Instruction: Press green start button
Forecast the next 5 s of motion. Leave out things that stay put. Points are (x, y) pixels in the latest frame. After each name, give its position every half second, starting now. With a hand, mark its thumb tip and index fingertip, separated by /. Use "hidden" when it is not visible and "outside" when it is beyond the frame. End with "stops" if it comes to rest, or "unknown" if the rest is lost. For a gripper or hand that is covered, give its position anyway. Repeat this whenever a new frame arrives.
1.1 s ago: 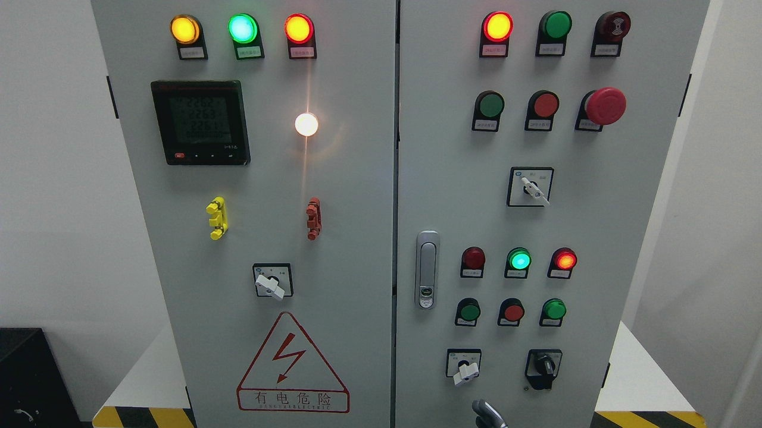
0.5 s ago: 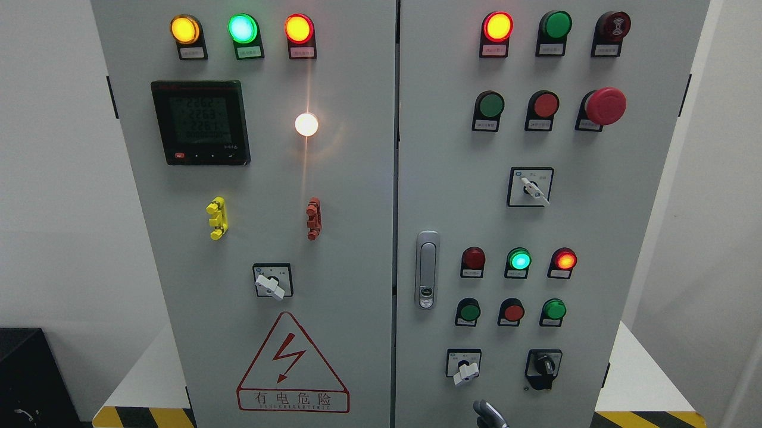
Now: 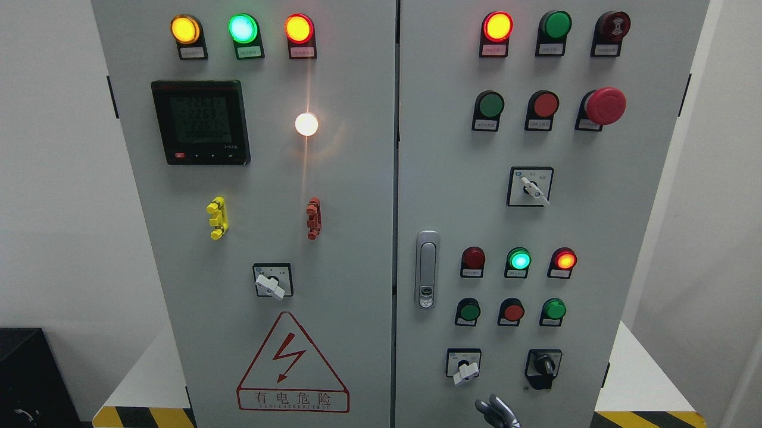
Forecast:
robot hand: (464, 427)/(492, 396) (459, 427)/(493, 380) (453, 427)/(494, 365) (444, 427)/(487, 352) (429, 427)/(469, 342) (423, 415)/(461, 330) (426, 402)/(461, 320) (431, 394)/(465, 316) (435, 388)/(468, 314) (437, 382)/(469, 311) (437, 380)/(469, 310)

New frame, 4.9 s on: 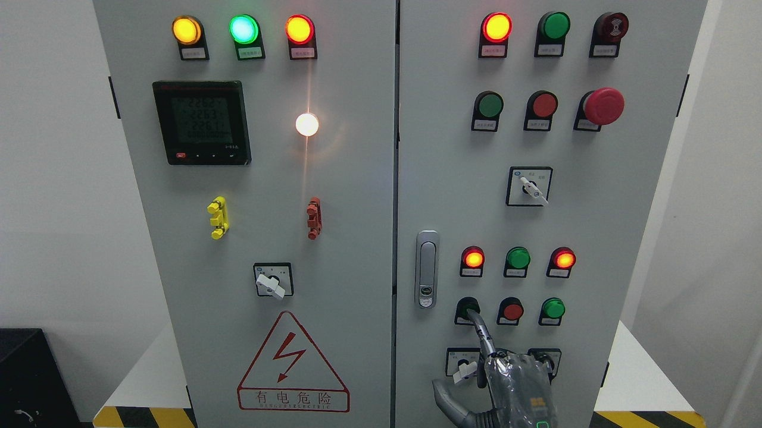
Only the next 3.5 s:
robot hand: (437, 380)/(469, 310) (437, 380)/(469, 310) (438, 383)/(470, 312) (439, 385)/(470, 314) (440, 390)/(469, 319) (447, 395)/(477, 324) (465, 399)/(493, 330) (474, 411)/(486, 333)

